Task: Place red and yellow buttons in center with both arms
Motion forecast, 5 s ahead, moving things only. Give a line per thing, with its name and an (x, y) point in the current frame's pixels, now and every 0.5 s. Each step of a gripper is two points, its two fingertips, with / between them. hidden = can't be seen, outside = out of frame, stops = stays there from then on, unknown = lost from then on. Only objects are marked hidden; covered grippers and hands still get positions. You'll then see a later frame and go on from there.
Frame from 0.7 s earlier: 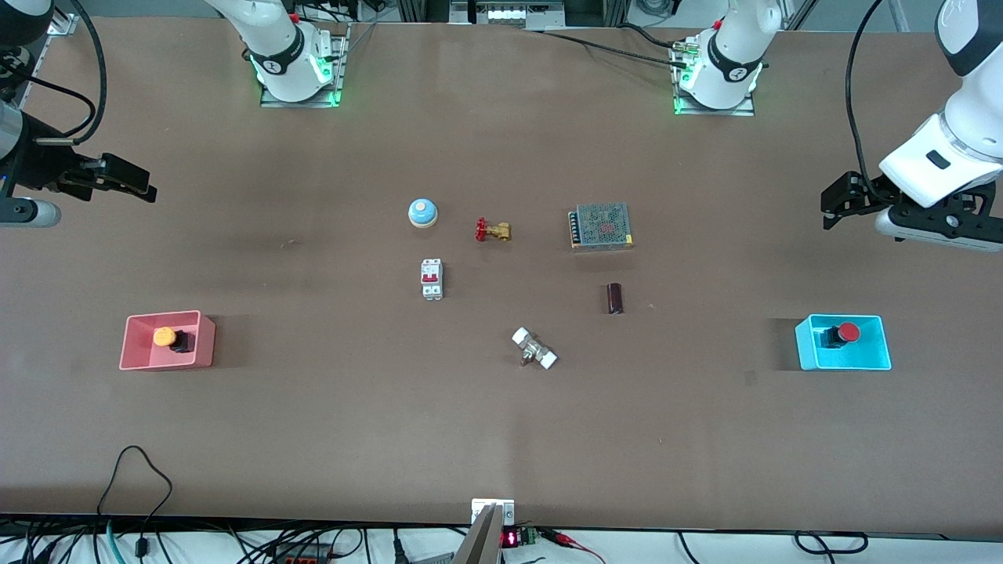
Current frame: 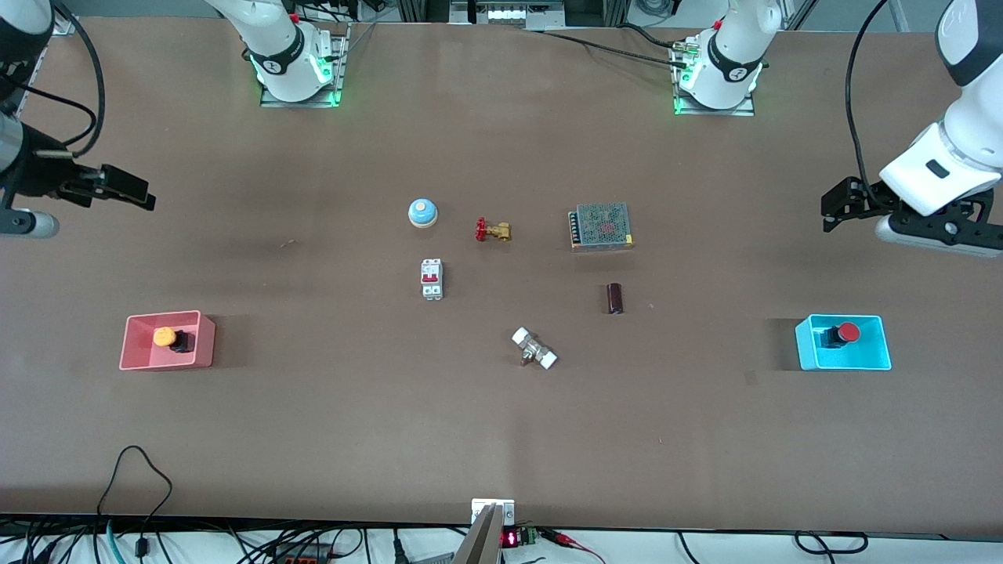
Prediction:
red push button: (842, 334) (842, 334) (842, 334) (842, 334) (842, 334) (842, 334) (862, 334) (812, 318) (726, 295) (696, 286) (694, 285)
robot's left gripper: (826, 228)/(891, 238) (845, 271)/(904, 274) (855, 332)/(908, 332) (830, 339)/(875, 338) (820, 342)/(862, 341) (829, 341)/(848, 340) (846, 342)/(863, 341) (807, 325)/(824, 327) (711, 300)/(728, 302) (682, 289)/(701, 291) (677, 289)/(718, 292)
robot's right gripper: (92, 203)/(150, 205) (98, 253)/(153, 256) (100, 309)/(152, 309) (114, 327)/(164, 323) (132, 340)/(179, 334) (135, 339)/(181, 333) (140, 344)/(185, 338) (138, 346)/(183, 340) (146, 347)/(185, 342) (155, 347)/(192, 341) (164, 347)/(188, 343)

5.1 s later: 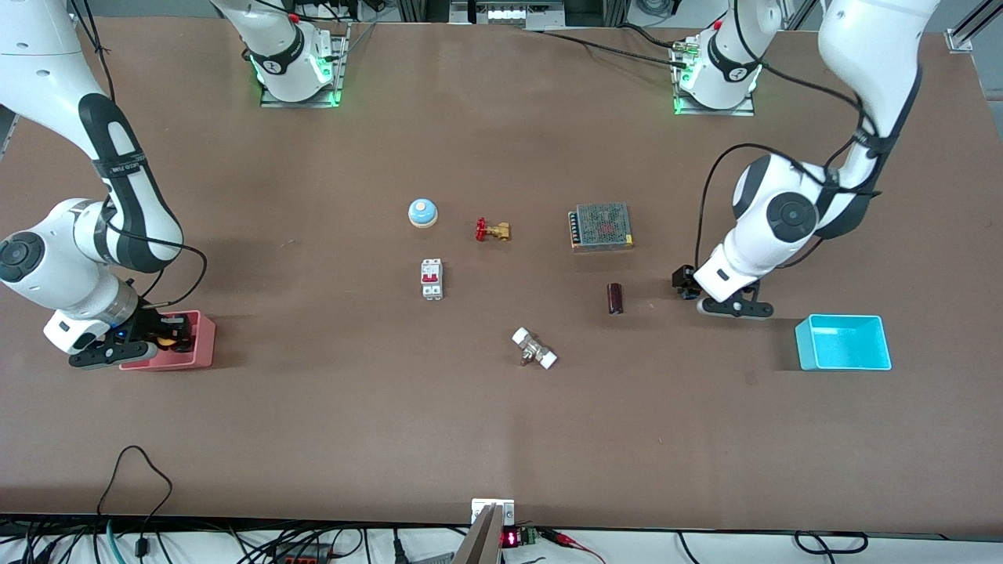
yellow push button: (171, 338) (171, 338) (239, 308) (300, 283) (317, 290) (333, 296) stops
robot's left gripper: (680, 290)/(722, 293) (732, 279)/(784, 280) (791, 267)/(856, 272) (796, 263)/(860, 268) (818, 226)/(882, 227) (807, 212)/(870, 214) stops
robot's right gripper: (166, 347)/(187, 343) (169, 345)/(185, 343) (162, 313)/(181, 309) (307, 295)/(325, 294) (330, 309)/(346, 308) (333, 310)/(349, 309) (324, 312)/(355, 309) (283, 315)/(328, 314) (181, 266)/(235, 272) (110, 199)/(170, 210) (109, 195)/(169, 205)

